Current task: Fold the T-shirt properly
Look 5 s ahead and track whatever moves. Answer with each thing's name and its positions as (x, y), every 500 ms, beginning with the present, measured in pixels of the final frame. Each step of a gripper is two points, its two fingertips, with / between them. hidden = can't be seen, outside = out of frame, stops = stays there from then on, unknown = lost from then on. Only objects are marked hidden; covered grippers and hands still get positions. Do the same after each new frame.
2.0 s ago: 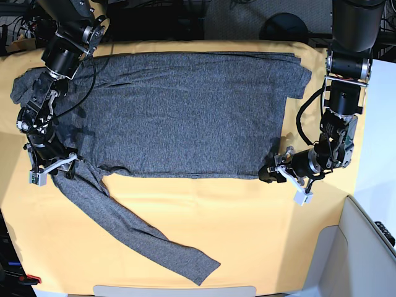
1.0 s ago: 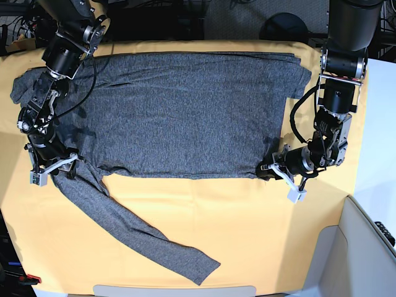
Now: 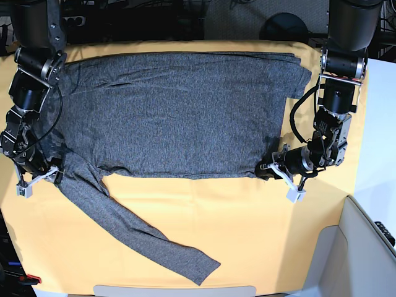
grey long-sleeved T-shirt: (162, 129) (162, 129) (161, 128) (158, 126) (154, 122) (150, 116) (148, 110) stops
robot's left gripper: (260, 169)/(259, 169) (260, 169)/(259, 169) (261, 169)/(260, 169) (269, 164)/(268, 164) (280, 162)/(279, 162) (274, 140)/(273, 139) (276, 122)/(275, 122) (280, 113)/(271, 109) (281, 114)/(271, 110) (281, 121)/(272, 118) (282, 126)/(272, 122)
robot's right gripper: (61, 178)/(45, 173) (60, 174)/(56, 173) (59, 172)/(58, 171) (48, 169)/(47, 169) (28, 150)/(28, 150) (24, 133)/(23, 133) (26, 115)/(26, 115) (34, 115)/(23, 112) (13, 161)/(2, 156) (68, 176)/(57, 172) (70, 173)/(59, 169)

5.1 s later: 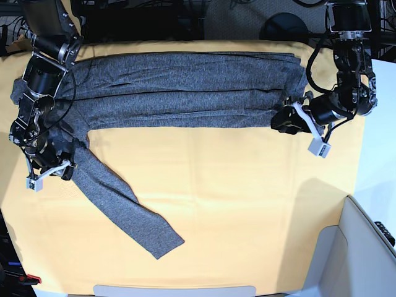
grey long-sleeved T-shirt: (148, 109) (148, 109) (149, 107) (151, 102) (152, 100) stops
robot's right gripper: (73, 174)/(62, 170) (83, 172)/(82, 172) (79, 166)/(78, 166) (95, 117)/(94, 117) (128, 97)/(128, 97) (132, 88)/(132, 88) (119, 87)/(119, 87) (128, 77)/(123, 79) (125, 148)/(105, 153) (115, 176)/(101, 168) (124, 180)/(112, 170)

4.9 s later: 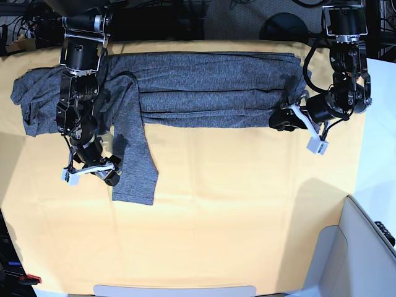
robot's left gripper: (280, 125)/(271, 122) (280, 125)/(271, 123) (280, 125)/(271, 123) (307, 137)/(298, 137) (318, 136)/(309, 136) (318, 138)/(308, 137) (315, 127)/(305, 126) (309, 98)/(298, 97) (302, 91)/(293, 91) (266, 87)/(257, 85) (265, 88)/(256, 86)
robot's right gripper: (120, 178)/(107, 169) (136, 181)/(124, 171) (151, 172)/(151, 172) (207, 136)/(206, 136) (258, 102)/(257, 103) (264, 77)/(249, 97) (262, 112)/(239, 132) (149, 134)/(124, 134) (105, 123)/(83, 119) (93, 120)/(71, 114) (93, 119)/(71, 113)

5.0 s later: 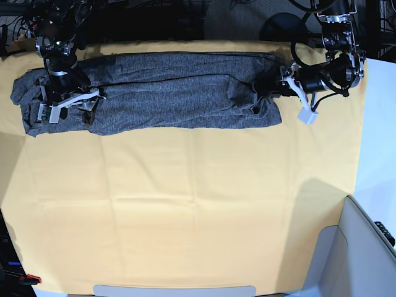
grey long-sleeved T-shirt: (152, 93) (151, 93) (151, 93) (150, 93) (145, 93) (127, 93) (120, 93) (114, 93) (108, 93) stops
robot's left gripper: (265, 88)/(256, 86) (264, 95)/(255, 93) (263, 94)/(254, 93) (260, 96)/(257, 96) (255, 106)/(254, 105) (197, 98)/(195, 97) (159, 107)/(157, 106) (139, 99)/(138, 99) (136, 108)/(134, 107) (125, 103)/(123, 103) (119, 104)/(117, 103)
robot's right gripper: (93, 119)/(71, 113) (93, 116)/(72, 110) (93, 116)/(72, 110) (93, 116)/(72, 110) (67, 113)/(48, 105) (32, 101)/(15, 89) (31, 95)/(15, 82) stops

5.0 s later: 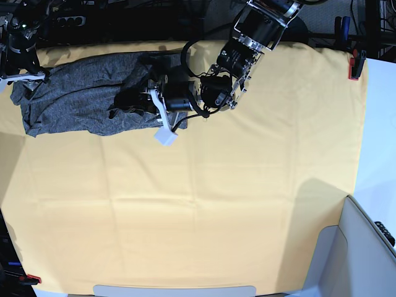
robot's left gripper: (119, 104)/(117, 103) (122, 107)/(113, 104) (106, 94)/(98, 90) (139, 108)/(134, 106) (145, 94)/(144, 94) (137, 81)/(136, 81) (106, 76)/(106, 75) (139, 95)/(138, 95) (138, 85)/(137, 85) (107, 68)/(106, 67) (131, 104)/(130, 104)
robot's right gripper: (32, 94)/(17, 82) (33, 95)/(17, 82) (33, 94)/(17, 82) (38, 87)/(23, 74) (38, 90)/(23, 77) stops

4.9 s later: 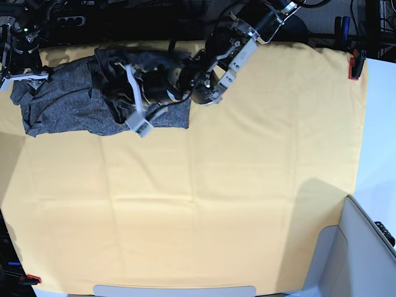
grey long-sleeved T-shirt: (106, 92) (106, 92) (106, 92) (106, 92) (107, 92) (107, 92) (107, 92) (109, 92) (111, 92) (118, 91) (134, 90)
robot's left gripper: (112, 96)/(111, 96) (146, 103)/(145, 103) (132, 106)/(131, 106) (110, 108)/(109, 108) (124, 130)/(123, 130) (145, 113)/(144, 112) (153, 110)/(152, 110) (153, 110)/(152, 109) (153, 110)/(152, 110) (151, 118)/(150, 118) (204, 123)/(203, 123)
robot's right gripper: (38, 91)/(23, 78) (39, 91)/(24, 78) (39, 91)/(24, 78) (39, 91)/(24, 78) (24, 109)/(8, 98) (31, 109)/(7, 106) (28, 114)/(12, 106) (45, 118)/(29, 111) (54, 106)/(41, 102) (56, 99)/(54, 99) (96, 102)/(94, 102)

